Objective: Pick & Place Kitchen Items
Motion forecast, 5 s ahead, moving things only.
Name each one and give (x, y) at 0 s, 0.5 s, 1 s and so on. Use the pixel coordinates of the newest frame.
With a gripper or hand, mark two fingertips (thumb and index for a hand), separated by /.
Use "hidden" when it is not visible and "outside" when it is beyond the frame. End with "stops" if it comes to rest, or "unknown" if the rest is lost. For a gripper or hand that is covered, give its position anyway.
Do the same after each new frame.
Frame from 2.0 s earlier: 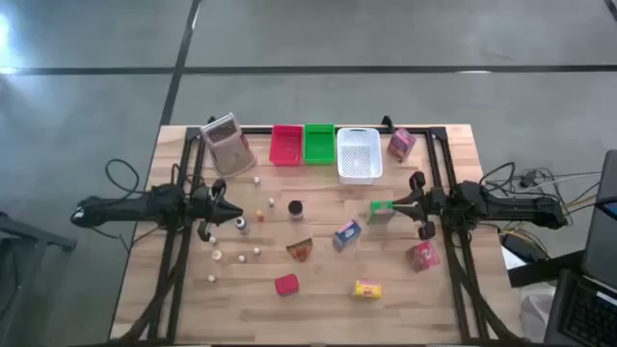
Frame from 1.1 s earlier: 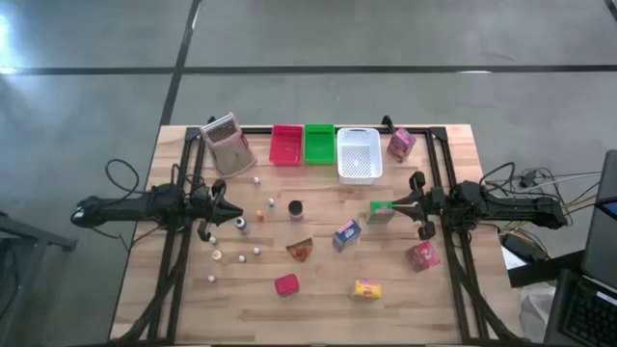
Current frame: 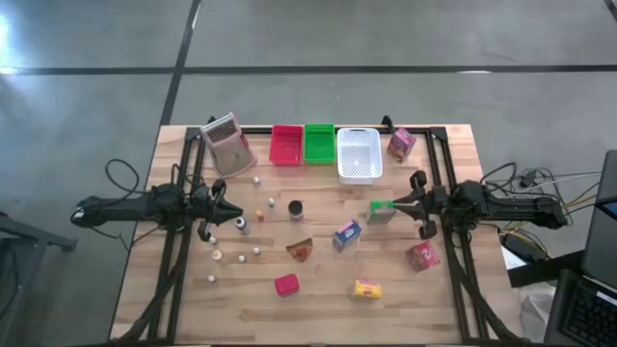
robot's left gripper: (240, 211)/(239, 213) (240, 211)/(239, 213) (239, 217)/(238, 219) (207, 155)/(206, 156) (223, 157)/(223, 160) (230, 156)/(231, 159) (232, 159)/(233, 162) stops
robot's right gripper: (394, 204)/(393, 201) (421, 184)/(420, 181) (426, 180)/(425, 177) (408, 174)/(407, 171) (395, 158)/(397, 155) (402, 136)/(405, 134) (395, 125)/(397, 123) (400, 121)/(406, 116) (400, 131)/(410, 123) (399, 136)/(410, 126) (398, 139)/(411, 127)

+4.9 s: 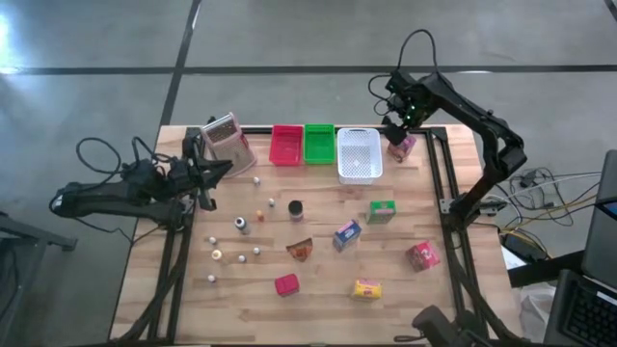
pink-purple carton: (401, 145) (401, 145) (401, 145) (400, 145) (400, 145) (400, 145) (402, 140) (400, 120) (385, 110) (372, 115) (367, 121)
robot's right gripper: (398, 137)/(411, 125) (397, 144)/(408, 134) (397, 141)/(408, 132) (394, 144)/(403, 136) (393, 145)/(403, 137) (395, 145)/(402, 139) (397, 140)/(402, 136) (400, 119)/(405, 113) (385, 107)/(389, 100) (375, 115)/(378, 109) (362, 124)/(365, 117)

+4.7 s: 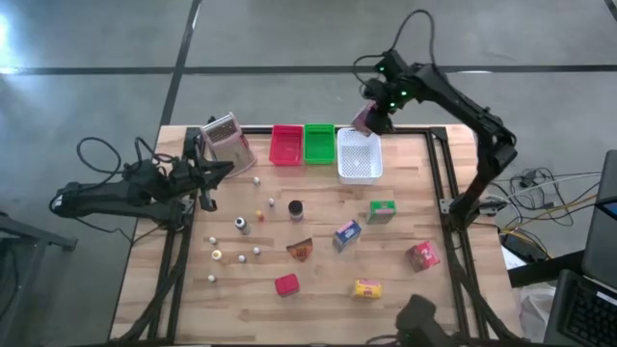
pink-purple carton: (367, 119) (367, 122) (366, 126) (362, 128) (357, 130) (353, 132) (353, 133) (352, 134) (350, 135) stops
human hand: outside outside outside outside outside (396, 338)/(399, 318) (394, 337)/(396, 315) (391, 336)/(392, 313) (384, 332)/(386, 309) (378, 329)/(380, 306) (376, 327)/(378, 302)
robot's right gripper: (367, 119)/(370, 112) (361, 127)/(363, 120) (360, 128)/(361, 121) (359, 130)/(359, 123) (354, 134)/(354, 126) (349, 138)/(349, 131) (349, 140)/(349, 132) (351, 139)/(350, 131) (345, 134)/(345, 127) (345, 142)/(345, 134) (345, 140)/(345, 130)

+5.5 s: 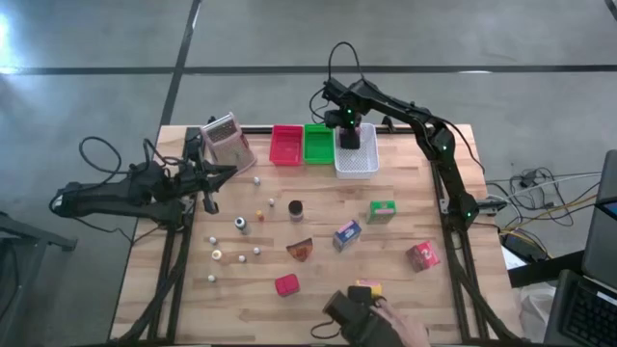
human hand: (375, 326)/(376, 300) (377, 325)/(384, 303) (408, 345)/(417, 334) outside outside outside outside outside outside outside outside
robot's right gripper: (345, 141)/(344, 127) (346, 133)/(347, 116) (357, 122)/(361, 108) (372, 145)/(374, 132) (388, 167)/(390, 155) (395, 181)/(397, 169) (383, 202)/(382, 184) (384, 211)/(383, 196) (382, 216)/(381, 198) (380, 219)/(379, 202) (377, 219)/(376, 204)

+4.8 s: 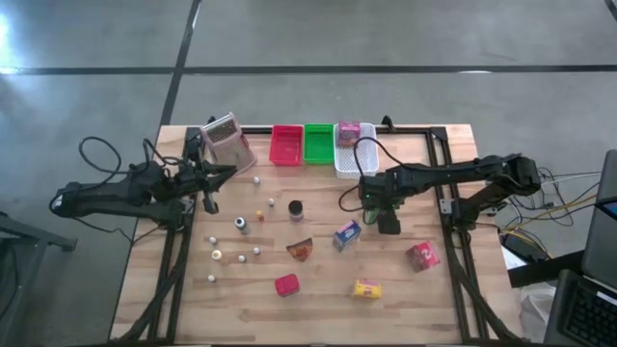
green carton: (379, 212) (379, 212) (379, 212) (379, 212) (379, 212) (379, 212) (379, 212) (379, 206) (375, 186) (369, 157) (356, 143)
robot's right gripper: (378, 219)/(377, 204) (377, 218)/(376, 204) (377, 218)/(376, 205) (376, 216)/(375, 204) (379, 222)/(378, 207) (379, 220)/(378, 208) (379, 219)/(378, 209) (382, 216)/(381, 205) (377, 196)/(377, 186) (372, 159)/(372, 149) (354, 145)/(354, 136)

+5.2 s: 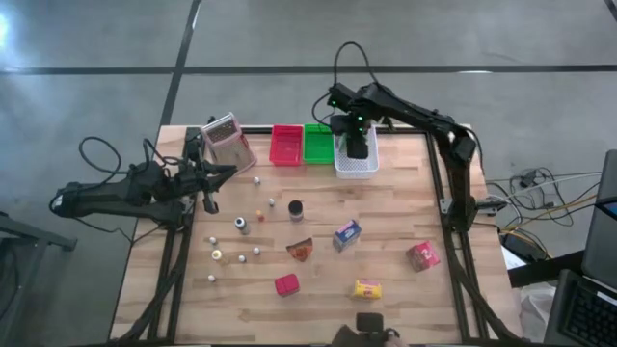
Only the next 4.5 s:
human hand: (384, 345)/(390, 334) (379, 341)/(384, 328) (376, 337)/(381, 324) (375, 337)/(382, 323) (375, 336)/(383, 323) outside outside outside outside outside
robot's right gripper: (350, 145)/(350, 136) (347, 146)/(347, 138) (346, 149)/(345, 139) (346, 149)/(345, 138) (347, 141)/(346, 130) (354, 126)/(355, 113) (355, 126)/(358, 111) (356, 154)/(357, 141) (370, 179)/(371, 170) (374, 195)/(374, 187)

